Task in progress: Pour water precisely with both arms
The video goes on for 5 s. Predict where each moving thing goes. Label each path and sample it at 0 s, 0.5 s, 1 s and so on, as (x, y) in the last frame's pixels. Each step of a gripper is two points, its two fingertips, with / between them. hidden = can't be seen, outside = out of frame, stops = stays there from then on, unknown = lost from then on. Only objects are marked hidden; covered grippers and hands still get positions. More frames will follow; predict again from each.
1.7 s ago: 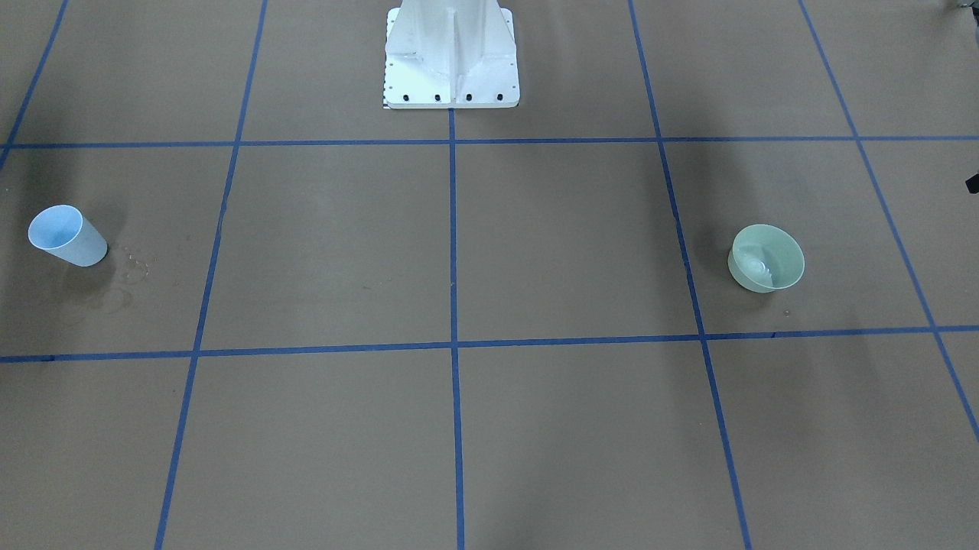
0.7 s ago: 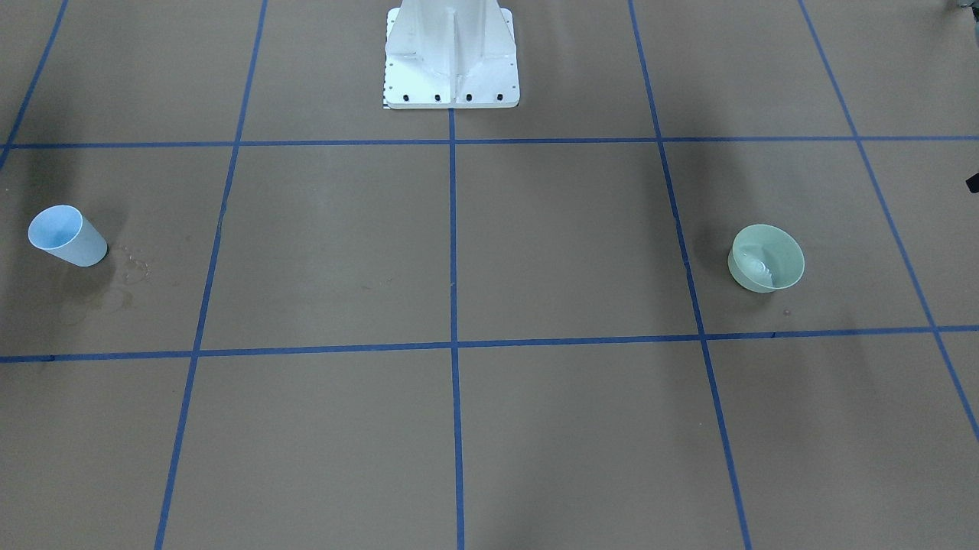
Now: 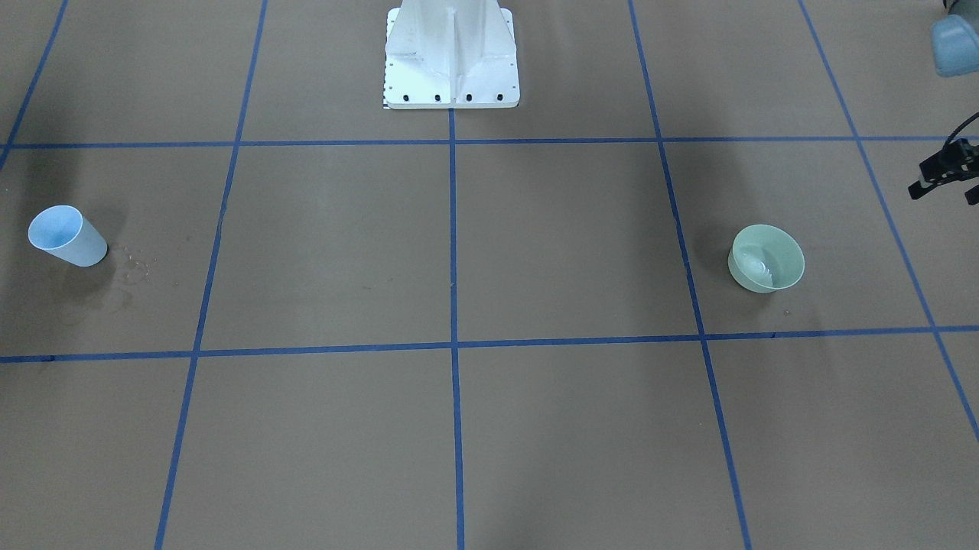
pale green bowl: (766, 258) (766, 258) (766, 258) (766, 258) (764, 254) (760, 249) (681, 249) (580, 251) (506, 264) (462, 282) (456, 285)
robot's left gripper: (962, 201)/(910, 196) (875, 222)/(825, 218) (851, 257)/(802, 254) (830, 266)/(782, 264) (821, 262)/(779, 259) (788, 253)/(782, 253) (739, 254)/(738, 254) (620, 244)/(618, 244) (522, 274)/(521, 275) (492, 281)/(490, 281) (485, 285)/(484, 285)

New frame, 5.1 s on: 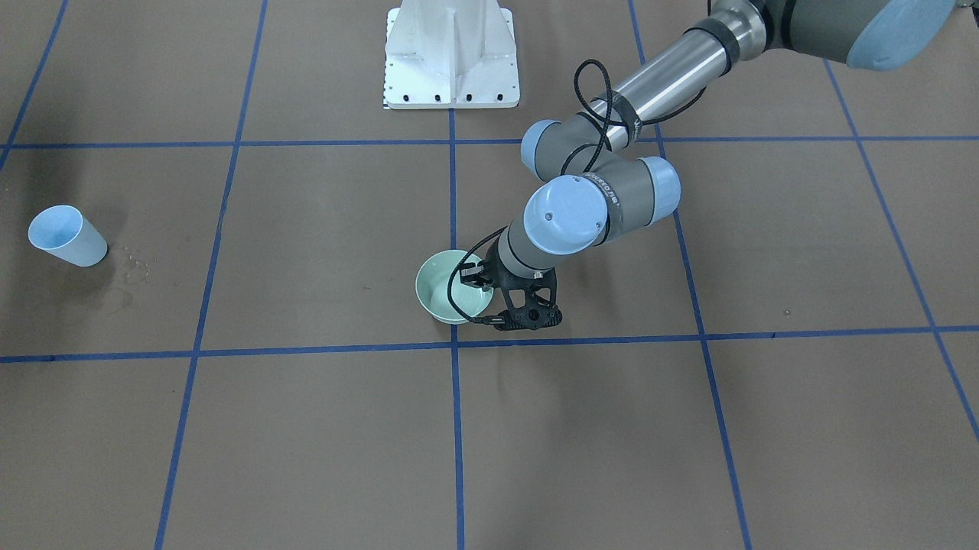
robot's left gripper: (485, 285)/(483, 285) (494, 284)/(471, 285) (525, 262)/(470, 260) (569, 238)/(516, 234) (572, 235)/(519, 231) stops
robot's right gripper: outside outside outside outside (24, 181)/outside (29, 185)/outside (58, 191)/(1, 219) (70, 193)/(15, 220) (81, 197)/(27, 224) (88, 206)/(34, 232) (92, 218)/(37, 243)

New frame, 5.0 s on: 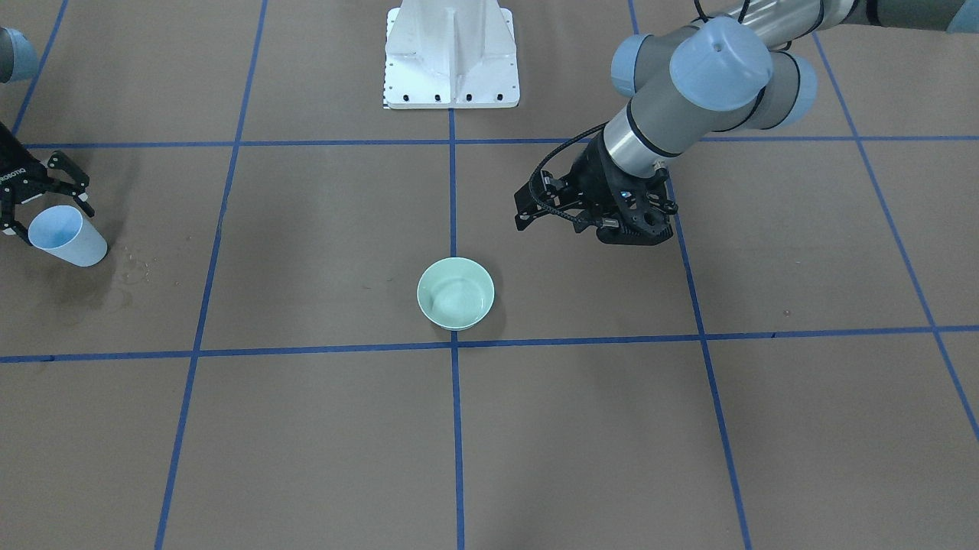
light blue cup: (67, 235) (67, 235) (67, 235) (69, 237) (72, 240) (79, 243) (189, 256) (299, 268) (383, 277) (397, 277) (412, 278)
robot's left gripper: (572, 228)/(519, 225) (573, 229)/(520, 226) (573, 229)/(520, 225) (573, 229)/(520, 225) (573, 229)/(520, 225) (572, 228)/(520, 224) (594, 239)/(541, 237) (662, 263)/(610, 259) (714, 276)/(664, 272) (722, 276)/(672, 273) (726, 276)/(676, 273)
robot's right gripper: (91, 217)/(37, 243) (92, 222)/(37, 248) (94, 226)/(41, 253) (95, 225)/(42, 253) (99, 227)/(49, 255) (104, 241)/(63, 264) (192, 307)/(150, 330) (327, 306)/(284, 326) (408, 272)/(372, 285) (433, 273)/(408, 286) (426, 274)/(410, 288)

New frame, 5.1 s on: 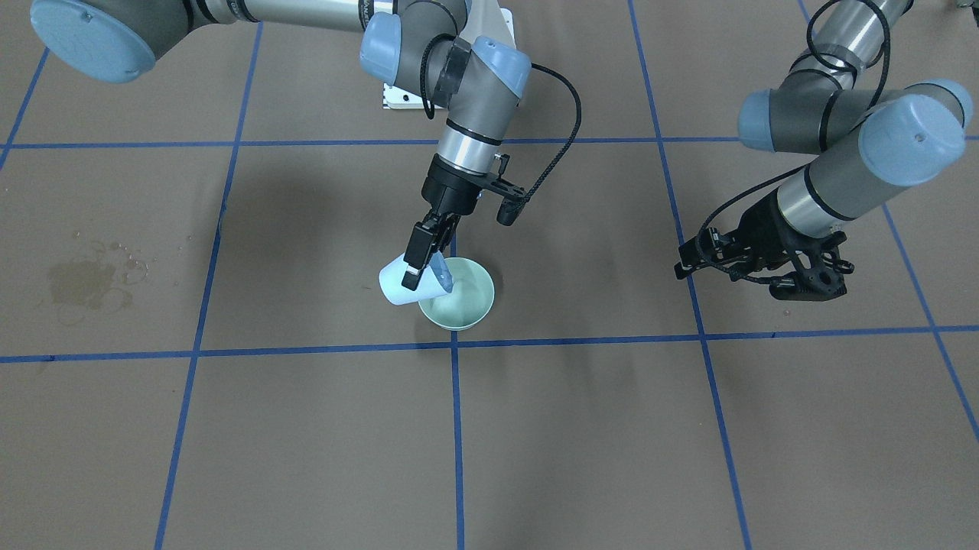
light blue cup: (415, 278) (415, 272) (414, 267) (414, 265) (413, 263) (361, 262) (301, 261) (183, 263) (112, 260) (51, 256) (39, 257)
robot's left gripper: (727, 276)/(677, 274) (732, 269)/(685, 267) (734, 265)/(689, 263) (736, 264)/(692, 262) (736, 264)/(691, 261) (733, 263)/(687, 260) (722, 258)/(676, 252) (719, 254)/(672, 246) stops
robot's right gripper: (423, 274)/(409, 287) (422, 271)/(414, 283) (416, 263)/(413, 274) (408, 262)/(407, 272) (413, 263)/(410, 272) (418, 276)/(400, 284) (326, 268)/(283, 275) (218, 272)/(166, 279) (125, 253)/(77, 260) (74, 259)/(30, 264) (63, 266)/(20, 271)

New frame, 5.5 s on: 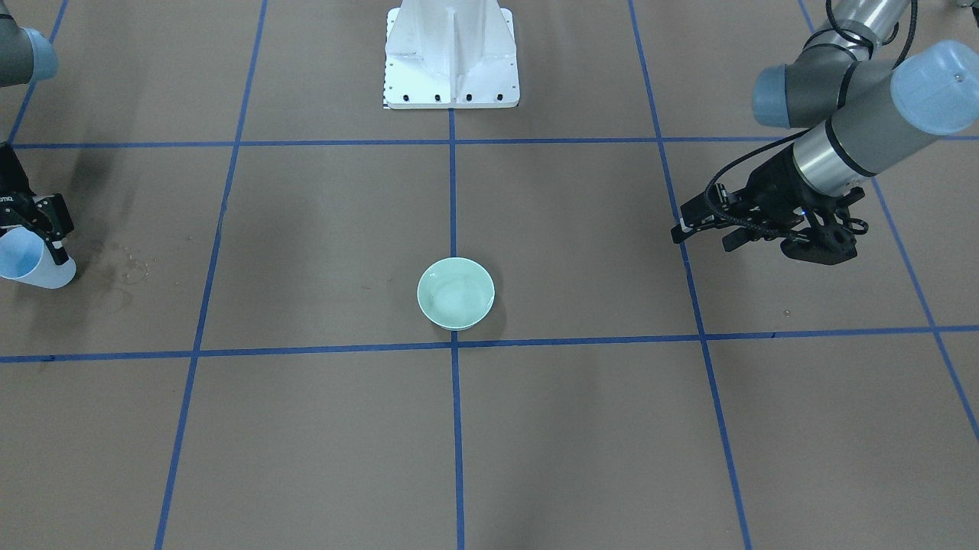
pale green bowl: (456, 293) (456, 293) (456, 293) (456, 293) (456, 293) (456, 293) (456, 293) (456, 293) (456, 293) (454, 290) (553, 267)
robot's left gripper: (721, 247)/(674, 239) (720, 246)/(673, 237) (721, 242)/(673, 233) (720, 229)/(671, 220) (714, 233)/(665, 225) (629, 255)/(575, 254) (544, 278)/(489, 277) (520, 281)/(468, 281) (509, 284)/(478, 284) (489, 285)/(488, 285) (561, 272)/(560, 272)
robot's right gripper: (61, 264)/(16, 269) (54, 259)/(5, 263) (56, 254)/outside (40, 239)/outside outside outside outside outside outside outside outside

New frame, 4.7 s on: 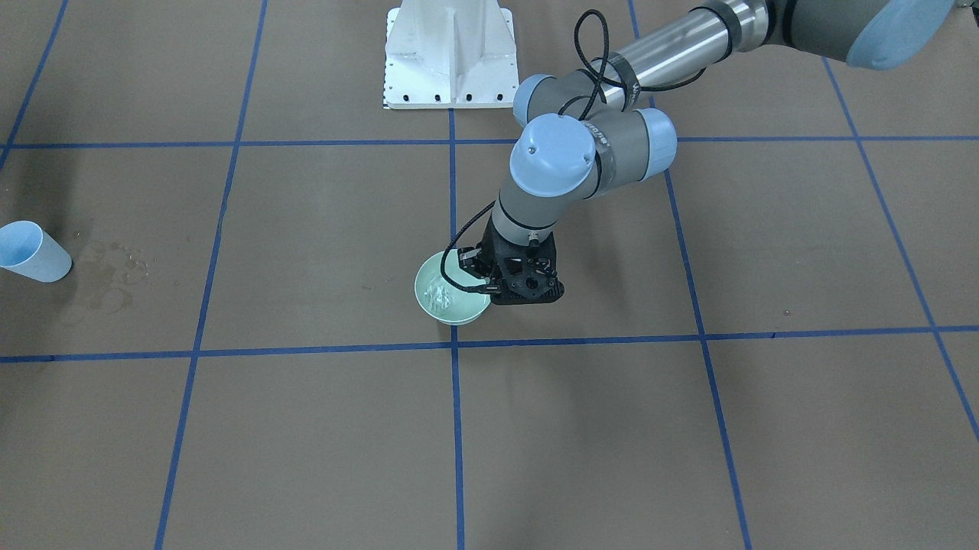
pale green bowl: (453, 287) (614, 255) (681, 245) (738, 237) (795, 229) (803, 228) stops
robot's left gripper: (491, 283)/(490, 283) (637, 258)/(636, 258) (792, 229)/(791, 229) (827, 223)/(826, 223) (857, 224)/(831, 223) (929, 200)/(877, 191) outside/(946, 179) outside/(952, 176) outside/(952, 171) outside/(966, 174) outside/(959, 173)

